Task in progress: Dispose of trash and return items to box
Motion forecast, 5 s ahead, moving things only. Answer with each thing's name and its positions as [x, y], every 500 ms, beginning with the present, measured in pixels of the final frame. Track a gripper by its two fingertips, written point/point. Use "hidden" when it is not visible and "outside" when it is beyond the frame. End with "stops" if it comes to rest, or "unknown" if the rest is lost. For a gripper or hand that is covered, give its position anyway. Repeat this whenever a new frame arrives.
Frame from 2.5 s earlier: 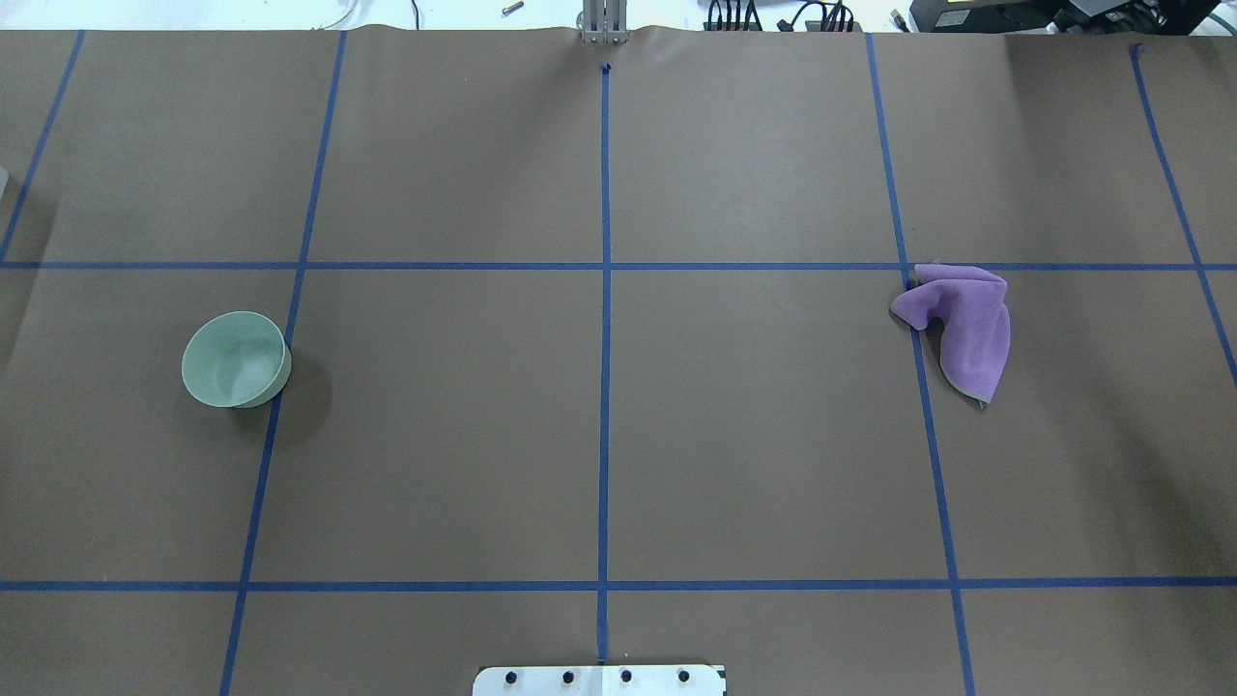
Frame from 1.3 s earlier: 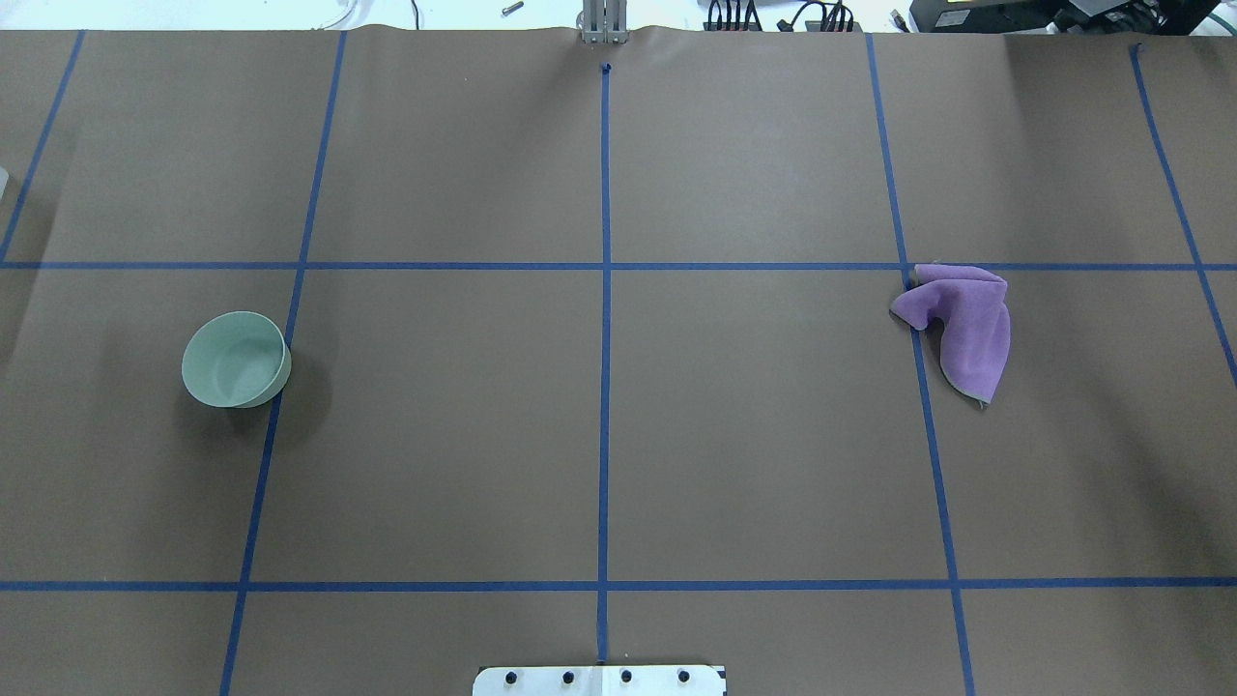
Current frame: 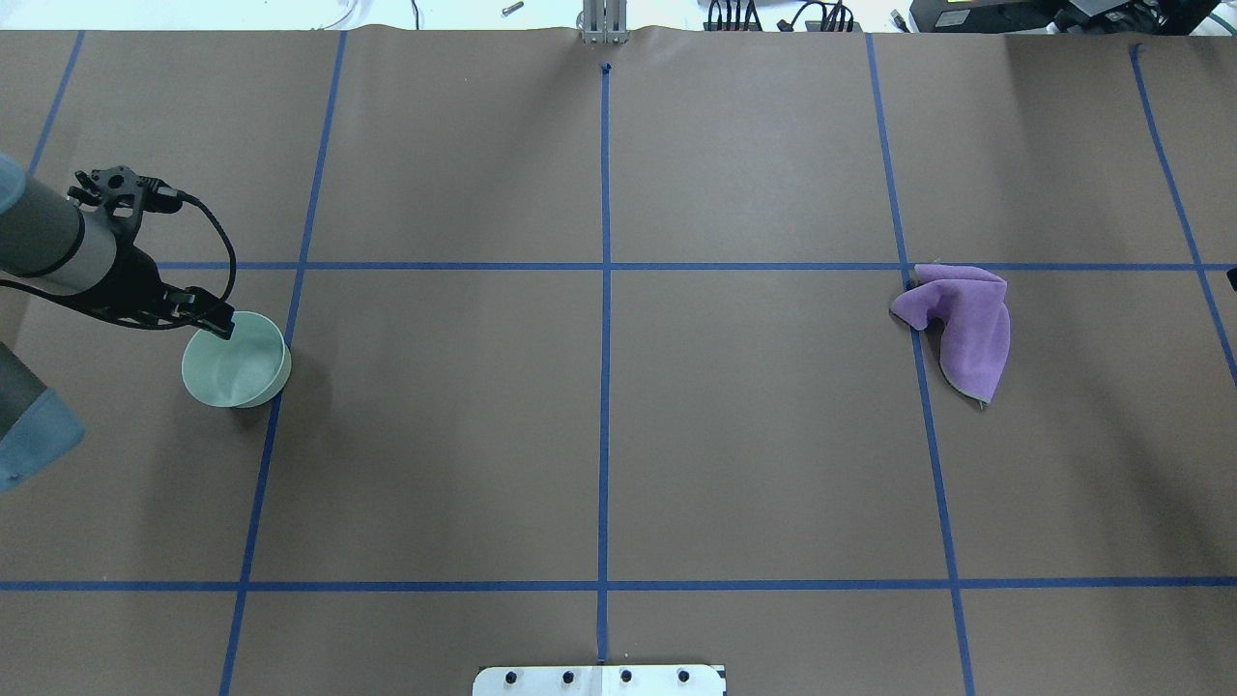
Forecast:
pale green bowl: [236, 360] [236, 360] [251, 355] [218, 318] [114, 247] hidden hidden hidden hidden hidden hidden
left gripper: [230, 331]/[199, 325] [235, 338]/[205, 333] [230, 340]/[211, 336] [174, 309]/[165, 308] [65, 239]/[55, 241] outside outside outside outside outside outside

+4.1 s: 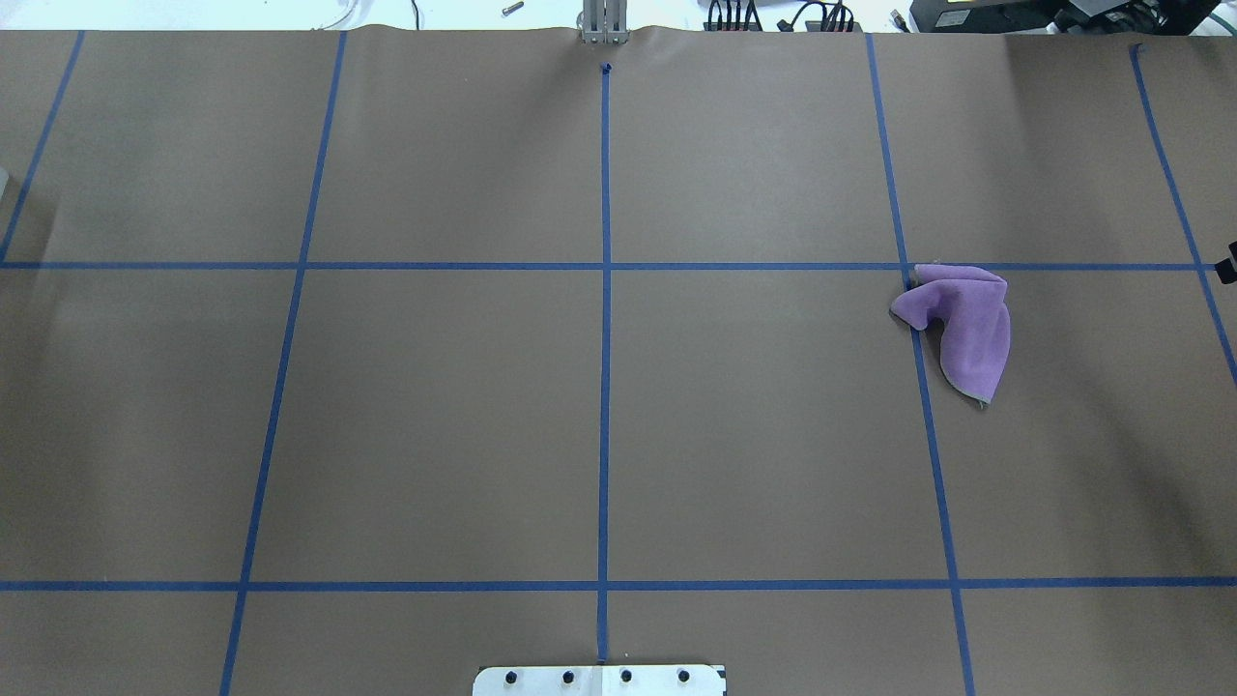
purple cloth: [961, 327] [961, 327] [961, 327] [961, 327] [961, 327] [961, 327] [961, 327] [961, 327] [962, 325] [1050, 308] [1161, 286]
right gripper: [1220, 278]/[1235, 280] [1216, 273]/[1235, 274] [1213, 268]/[1235, 267] [1196, 263]/[1225, 258] [1098, 257]/[1143, 247] [987, 262]/[1029, 253] [964, 270]/[1005, 262] [970, 283]/[1005, 274] [985, 291]/[999, 290] outside outside

